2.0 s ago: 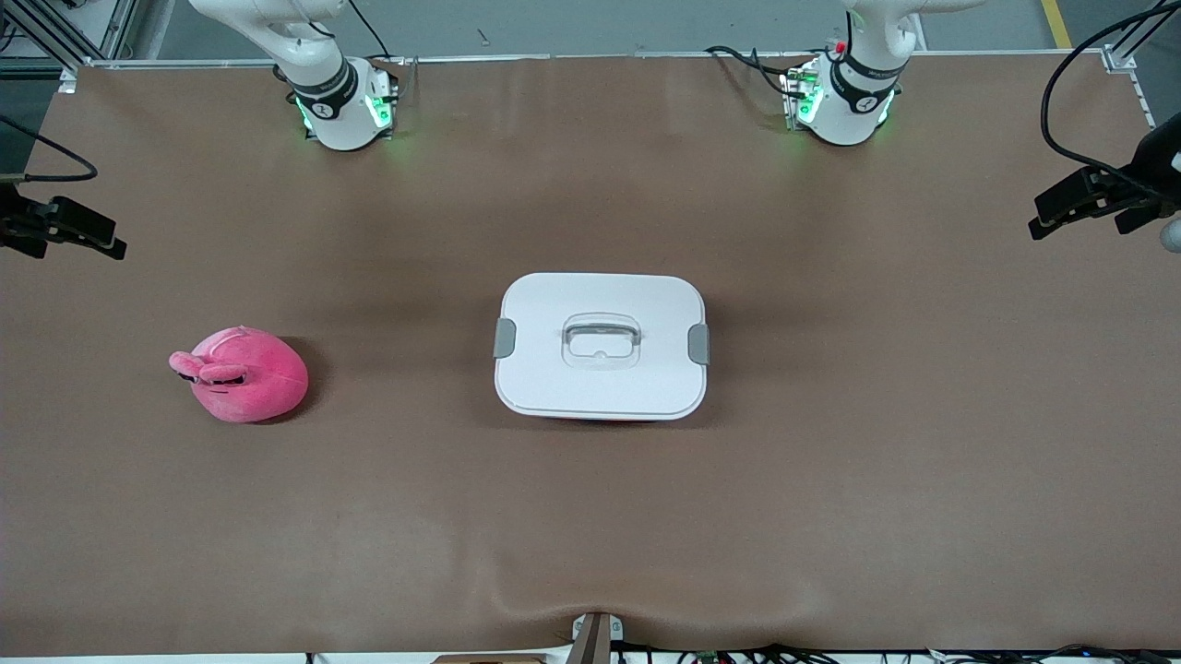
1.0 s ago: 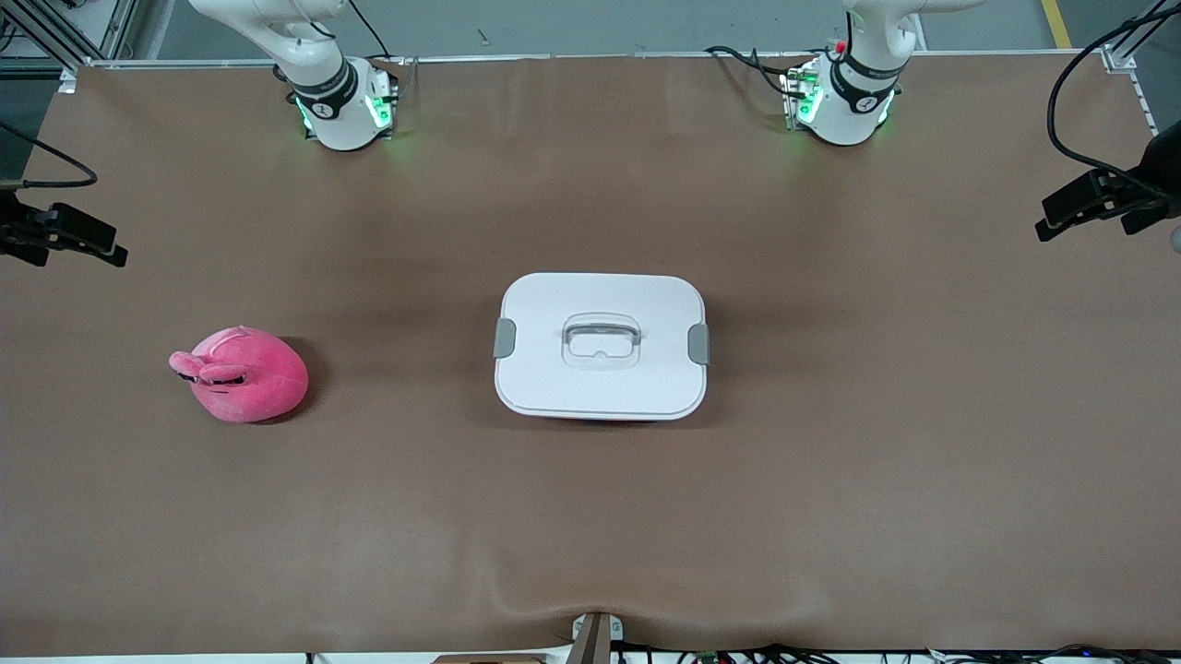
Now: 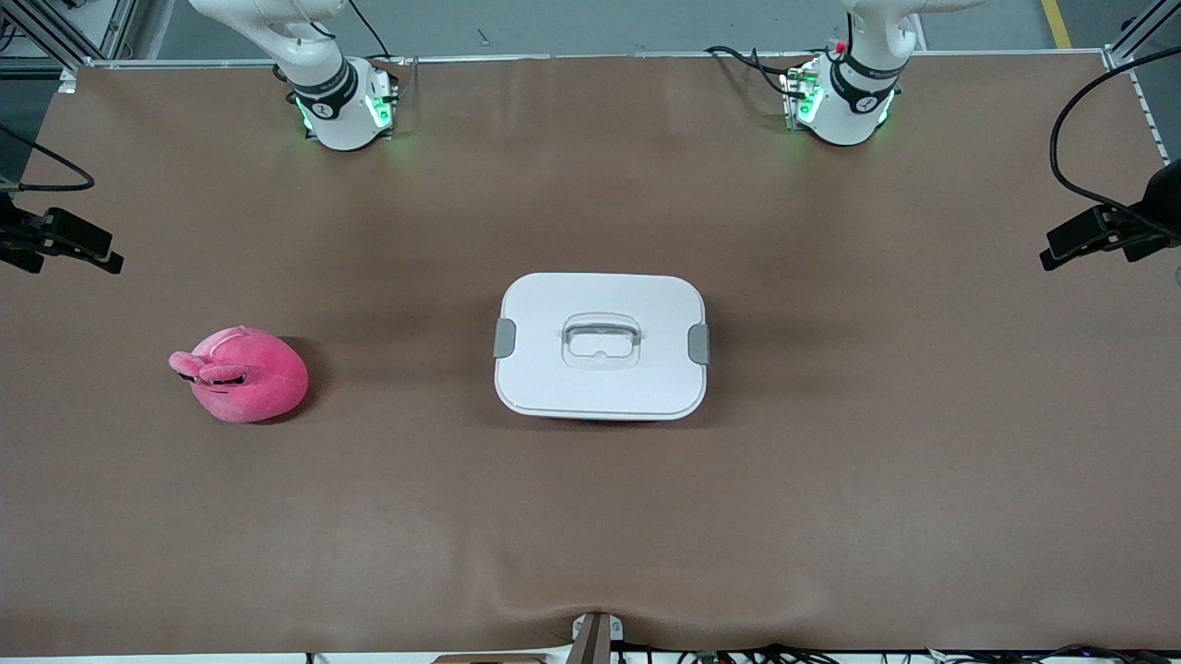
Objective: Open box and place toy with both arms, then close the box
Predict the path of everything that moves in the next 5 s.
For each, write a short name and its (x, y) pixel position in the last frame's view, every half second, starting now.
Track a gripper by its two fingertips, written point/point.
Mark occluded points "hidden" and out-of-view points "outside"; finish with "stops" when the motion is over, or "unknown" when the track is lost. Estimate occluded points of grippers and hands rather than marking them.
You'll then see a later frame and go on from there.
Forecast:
robot's left gripper: (1047, 265)/(1124, 256) (1035, 285)/(1106, 265) (984, 311)/(1044, 280) (926, 332)/(978, 292) (864, 346)/(906, 299) (800, 353)/(832, 300) (733, 349)/(756, 293) (663, 352)/(675, 294) (619, 353)/(625, 298) (599, 352)/(599, 300) (601, 354)/(602, 304)
robot's right gripper: (43, 266)/(117, 267) (38, 272)/(113, 273) (39, 274)/(114, 274) (42, 275)/(116, 276) (43, 276)/(117, 276) (42, 299)/(116, 299) (115, 349)/(180, 349) (153, 365)/(215, 364) (157, 366)/(216, 349) (180, 377)/(223, 335) (195, 401)/(218, 348)

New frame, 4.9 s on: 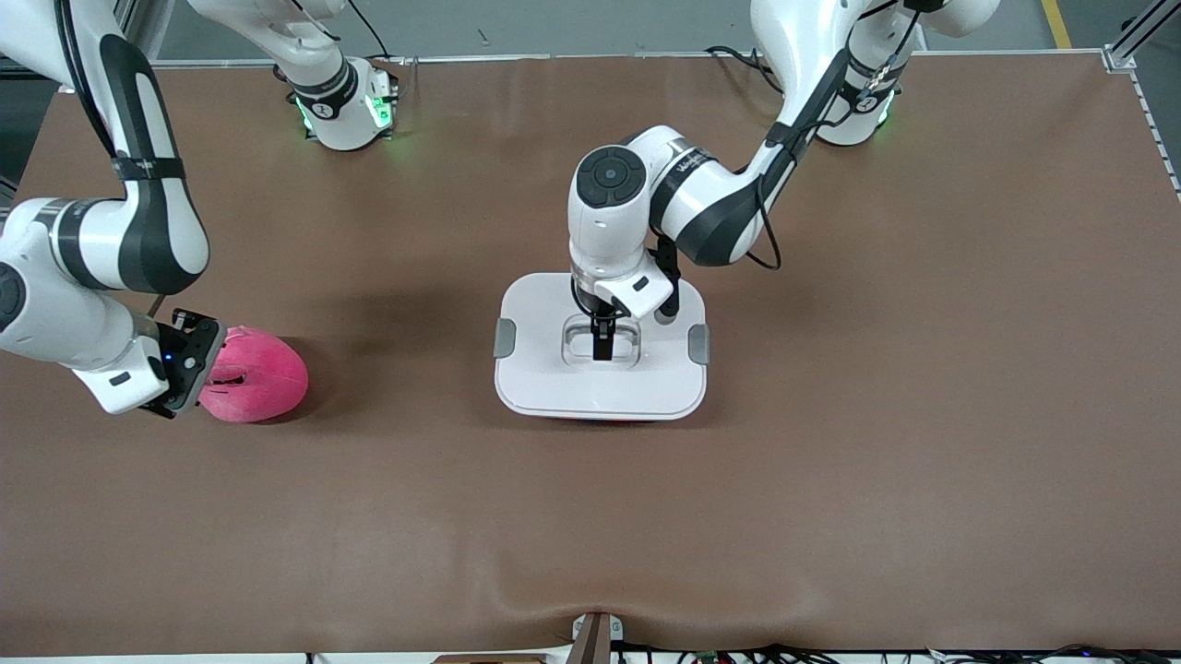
pink plush toy: (242, 374) (245, 374) (245, 377) (243, 399) (236, 404) (233, 404) (228, 401) (225, 393) (241, 385) (287, 370) (370, 340)
white lid with grey handle: (602, 345) (602, 345) (602, 345) (602, 345) (602, 345) (602, 345) (602, 345) (601, 344) (601, 343) (612, 351) (657, 377)
robot's left gripper: (600, 354)/(601, 303) (605, 358)/(605, 308) (602, 349)/(603, 318) (601, 346)/(601, 322) (600, 341)/(600, 328) (599, 337)/(600, 333) (599, 337)/(599, 333) (599, 337)/(599, 334) (598, 337)/(599, 333) (605, 342)/(605, 338) (660, 372)/(660, 368)
robot's right gripper: (192, 400)/(217, 347) (214, 404)/(232, 354) (230, 387)/(234, 375) (218, 398)/(222, 390) (202, 402)/(209, 395) (201, 401)/(208, 395) (194, 398)/(201, 391) (195, 390)/(203, 383) (204, 383)/(211, 377) (256, 367)/(264, 362) (332, 342)/(340, 338)

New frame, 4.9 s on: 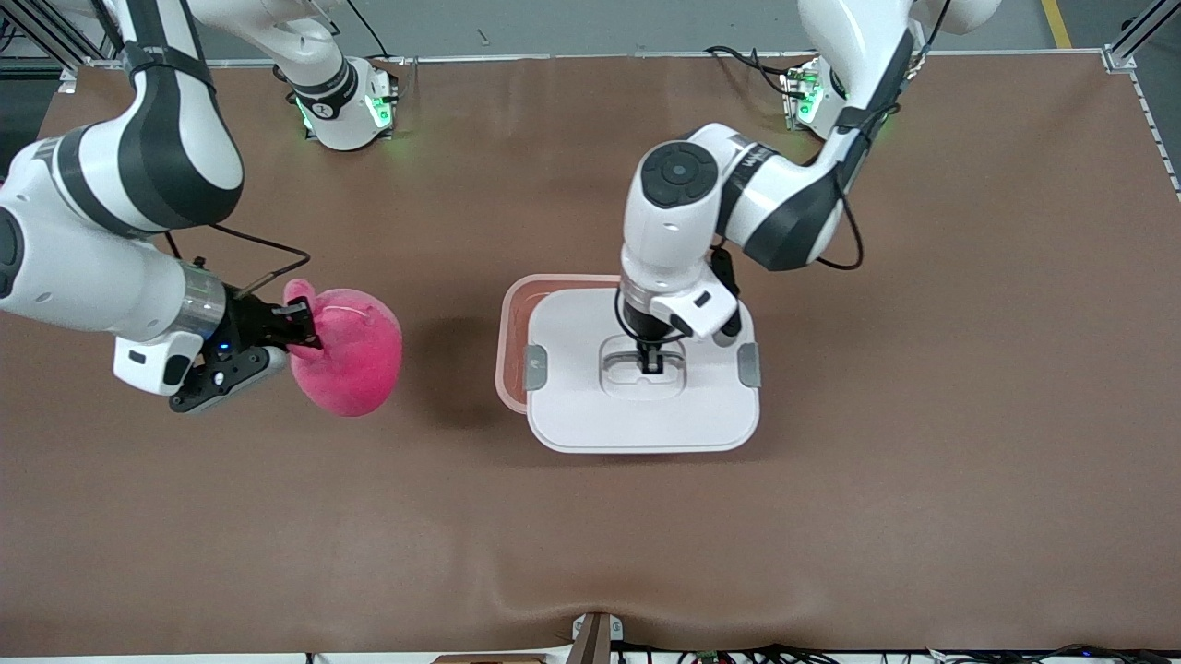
pink plush toy: (343, 349) (455, 315) (526, 317) (545, 317) (557, 321) (559, 338) (560, 354) (569, 357) (591, 358) (613, 360) (614, 361)
white lid with grey handle: (642, 371) (706, 397) (775, 421) (802, 428) (816, 431) (817, 430) stops
robot's left gripper: (643, 364)/(642, 360) (707, 391)/(706, 387) (778, 417)/(777, 412) (815, 429)/(814, 424) (819, 427)/(818, 422) (818, 426)/(818, 421) (826, 426)/(825, 422) stops
robot's right gripper: (311, 347)/(319, 343) (430, 312)/(438, 309) (509, 311)/(517, 310) (528, 309)/(536, 308) (538, 318)/(546, 317) (542, 335)/(549, 335) (543, 364)/(550, 364) (564, 365)/(571, 364) (611, 361)/(617, 360) (635, 363)/(642, 361) (643, 373)/(653, 368)

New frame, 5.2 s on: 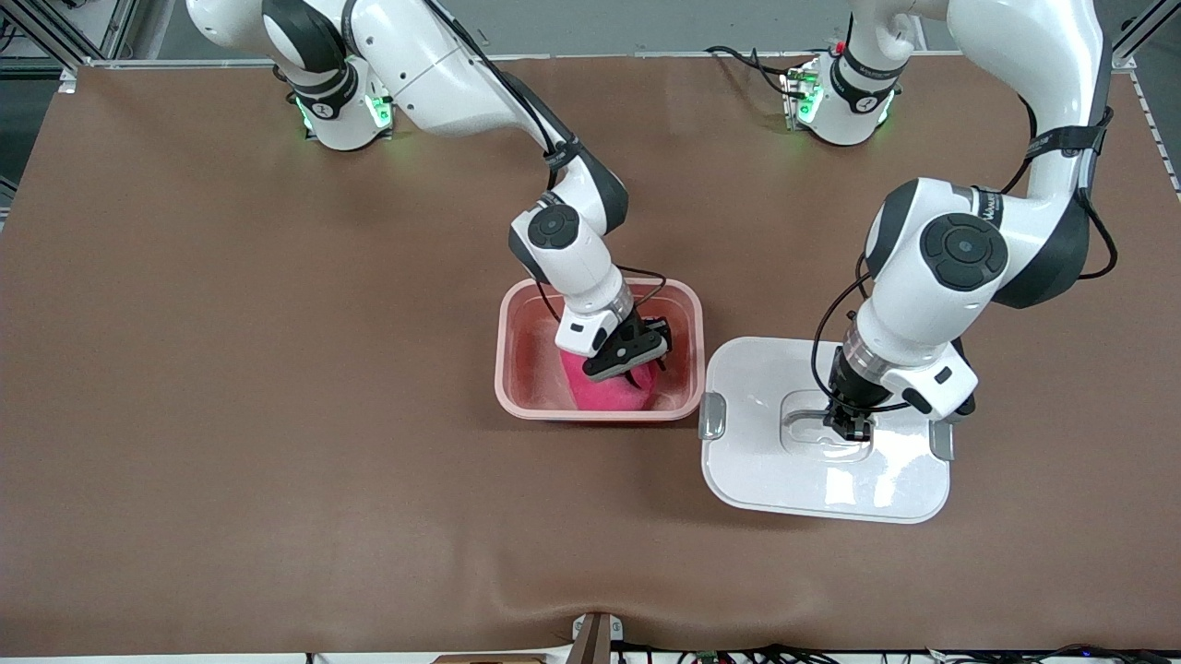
white lid with grey handle: (827, 430) (827, 430) (817, 425) (775, 411) (715, 395) (661, 387) (629, 379) (608, 369) (592, 361) stops
robot's left gripper: (830, 424)/(830, 420) (831, 425)/(830, 420) (831, 423)/(830, 418) (793, 410)/(793, 406) (723, 390)/(723, 385) (666, 382)/(666, 378) (630, 378)/(630, 374) (607, 365)/(607, 361) (590, 353)/(590, 349) stops
robot's right gripper: (634, 379)/(660, 368) (610, 389)/(660, 369) (549, 375)/(605, 352) (421, 387)/(480, 371) (244, 370)/(305, 360) (116, 326)/(183, 318) (67, 270)/(137, 264) stops

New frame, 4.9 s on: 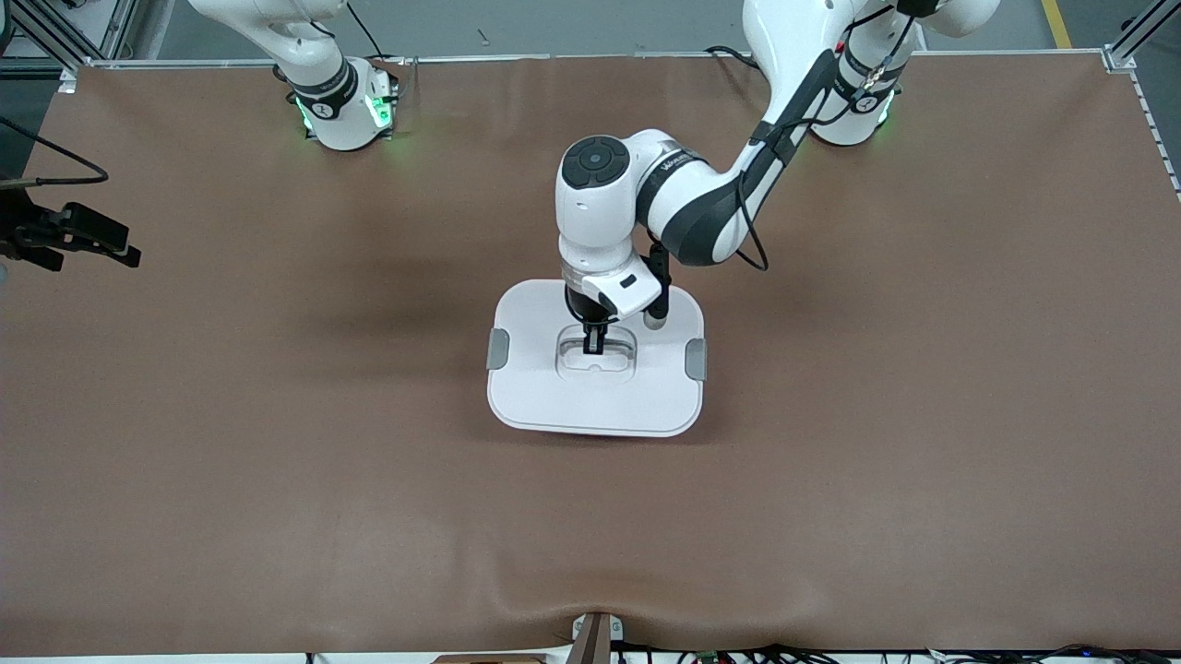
robot's left gripper: (594, 351)/(594, 347) (596, 349)/(596, 345) (600, 344)/(600, 341) (598, 344)/(599, 340) (596, 345)/(597, 341) (597, 345)/(597, 341) (595, 343)/(595, 339) (596, 343)/(596, 340) (597, 343)/(597, 339) (597, 349)/(598, 335) (594, 361)/(596, 314)
robot's right gripper: (64, 264)/(136, 260) (65, 251)/(136, 252) (52, 244)/(125, 247) (46, 243)/(120, 247) (46, 243)/(120, 247) stops

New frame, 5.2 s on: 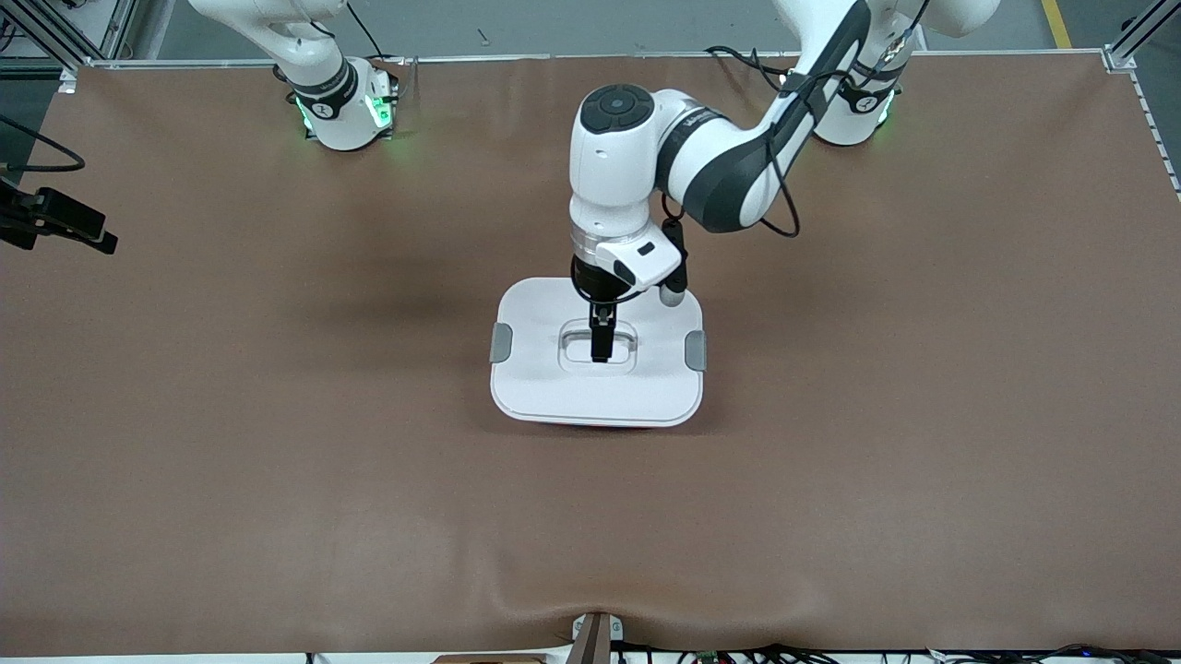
robot's left gripper: (597, 360)/(598, 312) (653, 383)/(660, 331) (718, 401)/(732, 347) (775, 413)/(796, 358) (809, 411)/(837, 358) (851, 389)/(892, 341) (910, 345)/(966, 305) (971, 273)/(1031, 240) (1004, 202)/(1074, 179) (1028, 197)/(1100, 184) (1034, 190)/(1112, 180)

